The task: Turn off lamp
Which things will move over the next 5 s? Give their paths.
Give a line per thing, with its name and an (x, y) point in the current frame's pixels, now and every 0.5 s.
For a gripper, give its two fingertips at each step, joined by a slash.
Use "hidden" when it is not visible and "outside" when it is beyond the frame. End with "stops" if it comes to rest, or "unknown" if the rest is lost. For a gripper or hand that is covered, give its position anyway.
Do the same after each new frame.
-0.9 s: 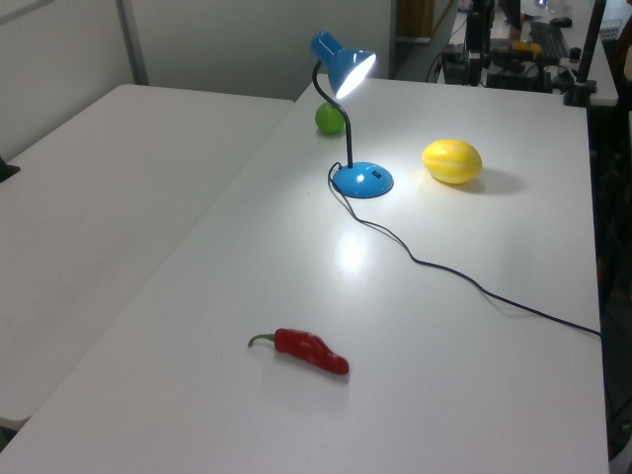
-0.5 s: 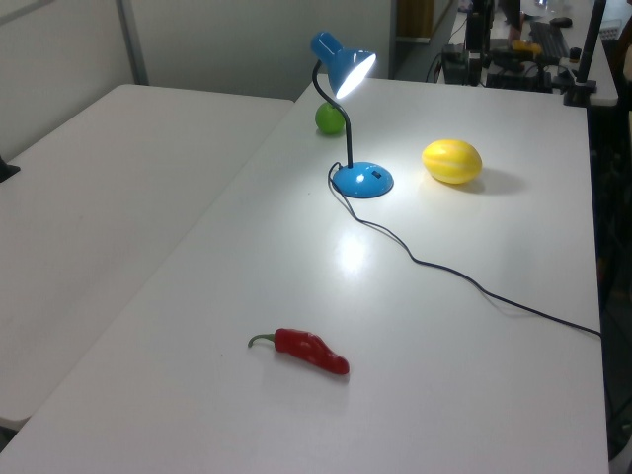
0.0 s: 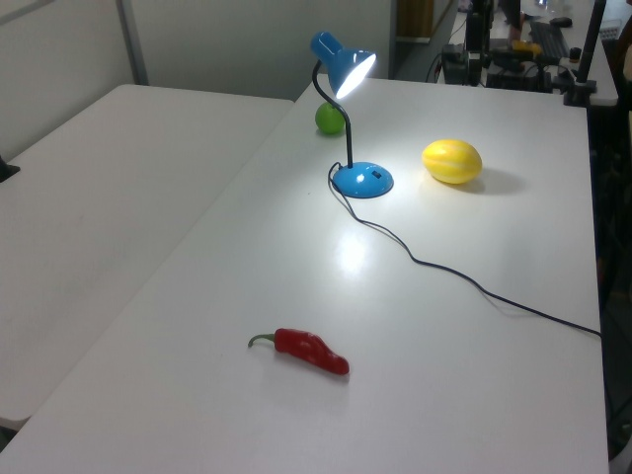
gripper: (482, 51)/(475, 71) (480, 62)/(476, 73) (478, 69)/(478, 70) (437, 90)/(436, 90) (410, 132)/(410, 133) (394, 163)/(394, 163) (381, 168)/(381, 169) (378, 172)/(378, 172) stops

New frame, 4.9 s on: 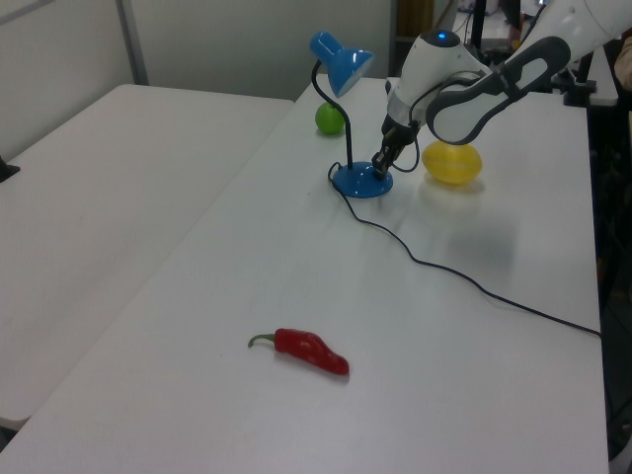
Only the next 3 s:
gripper: (378, 177)/(378, 177) (396, 184)/(396, 185) (410, 162)/(409, 162) (425, 122)/(424, 123) (451, 91)/(450, 92) (455, 75)/(450, 87) (457, 62)/(449, 81)

